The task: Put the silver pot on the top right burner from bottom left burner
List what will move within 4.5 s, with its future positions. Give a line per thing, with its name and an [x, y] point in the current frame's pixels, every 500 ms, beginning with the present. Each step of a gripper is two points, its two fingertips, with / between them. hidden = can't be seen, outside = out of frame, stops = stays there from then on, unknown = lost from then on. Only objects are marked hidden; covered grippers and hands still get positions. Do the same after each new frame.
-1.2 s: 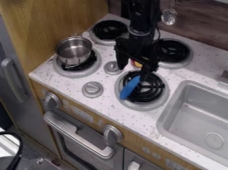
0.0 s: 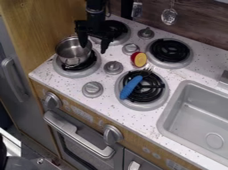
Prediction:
silver pot: [74, 51] [75, 53] [77, 55] [86, 54] [131, 50] [162, 52] [178, 50] [176, 49] [164, 47] [163, 50]
black robot gripper: [83, 47]/[103, 53] [87, 53]/[100, 58] [90, 59]/[98, 62] [101, 63]/[104, 65] [143, 66]/[147, 68] [172, 66]/[176, 70] [186, 62]/[190, 68] [184, 59]/[187, 65] [173, 55]/[176, 61] [169, 50]/[181, 61]

